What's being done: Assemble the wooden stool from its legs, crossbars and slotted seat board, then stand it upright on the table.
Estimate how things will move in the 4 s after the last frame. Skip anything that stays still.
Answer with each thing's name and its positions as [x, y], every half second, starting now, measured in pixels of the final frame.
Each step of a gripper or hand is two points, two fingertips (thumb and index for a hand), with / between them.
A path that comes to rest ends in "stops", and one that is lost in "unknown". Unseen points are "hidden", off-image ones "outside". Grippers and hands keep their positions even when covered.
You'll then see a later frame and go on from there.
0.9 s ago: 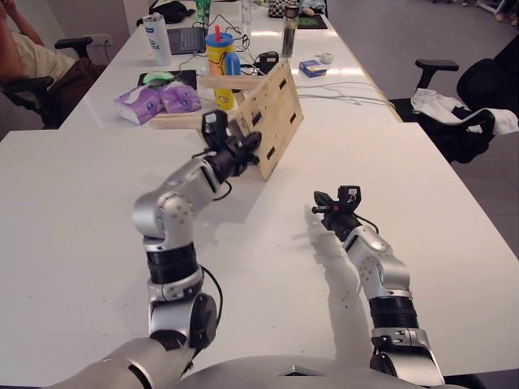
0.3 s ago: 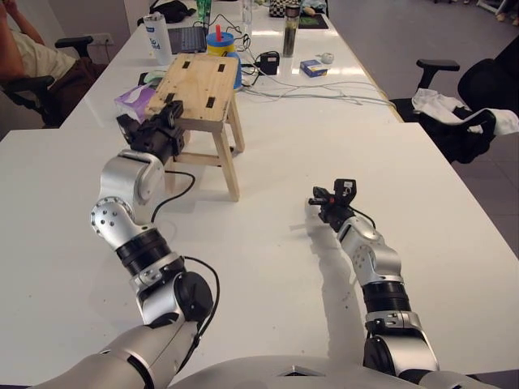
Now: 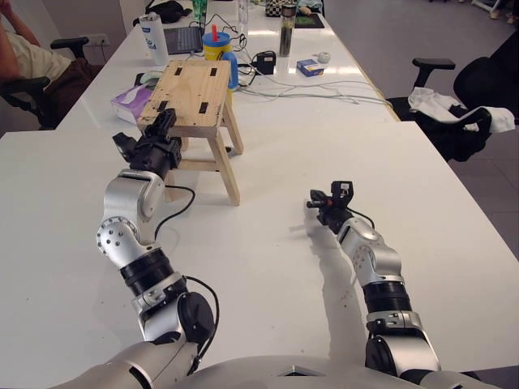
wooden stool: [193, 122] [200, 126] [200, 126] [166, 100] [161, 95] stops
left gripper: [168, 119]/[172, 109] [204, 169]/[212, 169] [277, 177]/[294, 182] [139, 172]/[145, 174] [117, 146]/[123, 145] [169, 138]/[174, 137] [179, 136]/[183, 136] [181, 130]/[185, 129] [177, 127]/[180, 127]
right gripper: [310, 191]/[312, 190] [307, 197]/[309, 194] [303, 202]/[306, 199] [296, 196]/[300, 194] [293, 178]/[296, 176] [318, 138]/[321, 138] [319, 141]/[322, 140] [321, 141]/[324, 140] [316, 140]/[319, 139]
hand on the left: outside outside outside outside outside outside [35, 5]/[43, 7] [92, 23]/[98, 27] [111, 63]/[118, 64]
hand on the right: outside outside outside outside outside outside [45, 6]/[49, 4] [95, 20]/[102, 18] [129, 23]/[136, 23]

